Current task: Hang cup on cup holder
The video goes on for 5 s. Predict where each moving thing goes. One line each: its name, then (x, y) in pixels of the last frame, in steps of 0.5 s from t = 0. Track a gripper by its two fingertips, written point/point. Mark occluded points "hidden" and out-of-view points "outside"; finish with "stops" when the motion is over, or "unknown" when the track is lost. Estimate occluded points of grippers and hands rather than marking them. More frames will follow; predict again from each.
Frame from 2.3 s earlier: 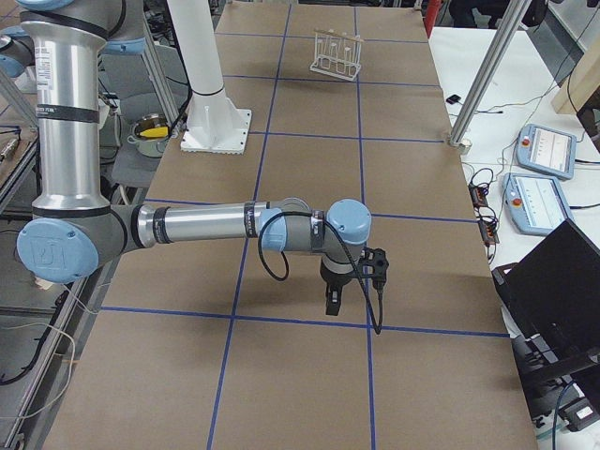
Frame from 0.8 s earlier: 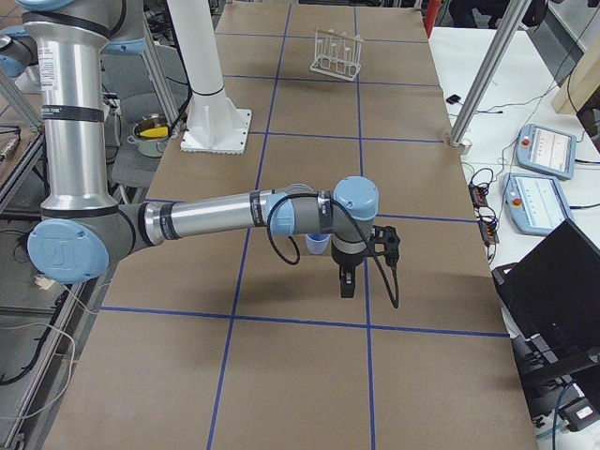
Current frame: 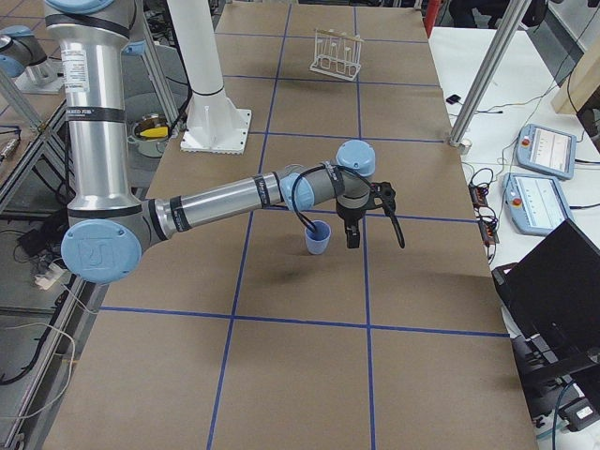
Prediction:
light blue cup: (318, 238) (318, 238) (318, 238) (318, 238) (318, 238) (318, 238) hidden hidden hidden (324, 90) (321, 81)
robot's left gripper: outside outside outside outside outside outside outside outside outside (351, 19)/(353, 13) (341, 27)/(345, 14)
robot's right gripper: (347, 219)/(351, 246) (331, 219)/(335, 245) (324, 224)/(328, 249) (320, 227)/(324, 252) (317, 231)/(320, 254) (317, 240)/(318, 246) (321, 225)/(321, 226) (340, 180)/(340, 181) (338, 139)/(338, 141) (329, 111)/(329, 113) (318, 85)/(318, 87)

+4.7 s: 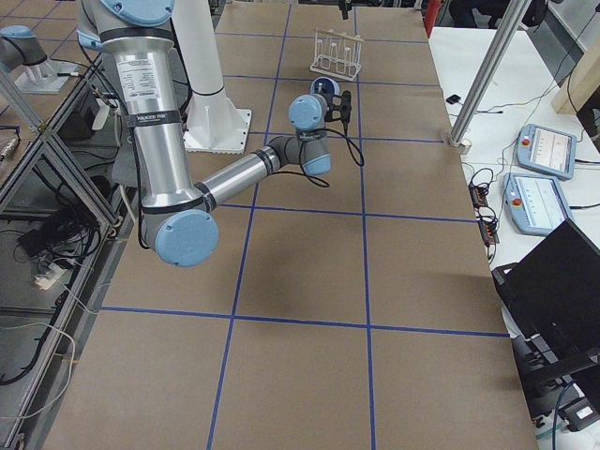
light blue cup: (324, 90) (318, 76) (312, 61) (306, 47) (304, 44) (303, 41) (302, 41) (300, 41) (298, 40) (297, 39) (311, 39)
robot's left gripper: (347, 21)/(350, 13) (337, 31)/(341, 14) (324, 40)/(329, 19) (317, 46)/(322, 24) (314, 48)/(320, 25) (310, 49)/(316, 26) (307, 51)/(313, 28) (307, 50)/(312, 31) (307, 49)/(311, 32) (304, 47)/(308, 31) (318, 40)/(321, 24)
robot's right gripper: (325, 100)/(325, 102) (315, 78)/(315, 79) (308, 62)/(308, 63) (306, 59)/(306, 60) (305, 56)/(305, 57) (304, 55)/(304, 56) (302, 53)/(303, 55) (301, 54)/(301, 55) (300, 46)/(301, 64) (301, 52)/(302, 77) (313, 74)/(317, 100)

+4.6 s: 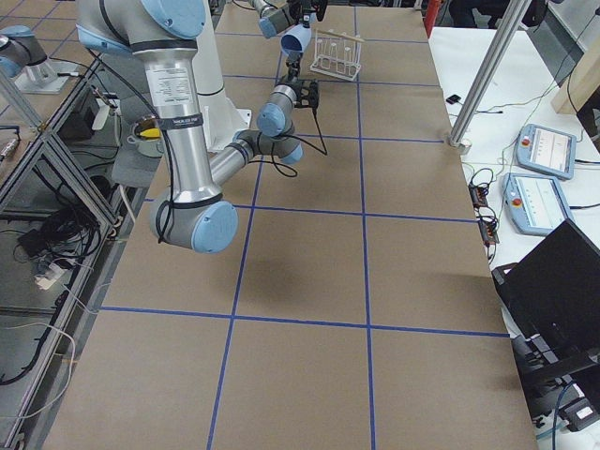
light blue cup: (296, 39) (313, 39) (329, 37) (341, 29) (353, 21) (363, 15) (366, 13) (368, 12) (363, 20) (357, 29) (354, 34)
robot's left gripper: (304, 47)/(308, 30) (320, 40)/(323, 24) (337, 43)/(338, 31) (352, 39)/(353, 31) (363, 23)/(363, 19) (368, 6)/(368, 5) (374, 1)/(374, 3) (373, 3)/(373, 7) (367, 12)/(367, 18) (363, 20)/(362, 27) (360, 24)/(359, 31)
robot's right gripper: (302, 54)/(303, 80) (317, 78)/(321, 104) (362, 119)/(371, 146) (393, 156)/(405, 181) (381, 204)/(392, 230) (361, 239)/(368, 267) (346, 247)/(352, 274) (342, 251)/(349, 278) stops

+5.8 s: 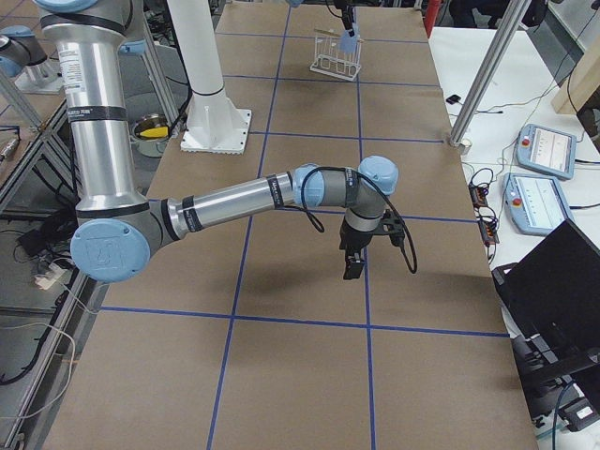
light blue cup: (349, 39) (346, 43) (347, 45) (346, 50) (346, 54) stops
robot's left gripper: (355, 29)/(354, 37) (353, 33)/(352, 40) (353, 35)/(352, 43) (354, 32)/(353, 43) (353, 28)/(351, 38) (354, 3)/(349, 13) outside/(341, 2) outside outside/(327, 1) stops
robot's right gripper: (343, 250)/(347, 278) (343, 249)/(347, 277) (343, 247)/(347, 275) (343, 246)/(347, 274) (345, 246)/(348, 274) (345, 253)/(347, 283) (339, 267)/(338, 299) (330, 280)/(329, 312) (333, 293)/(333, 326) stops

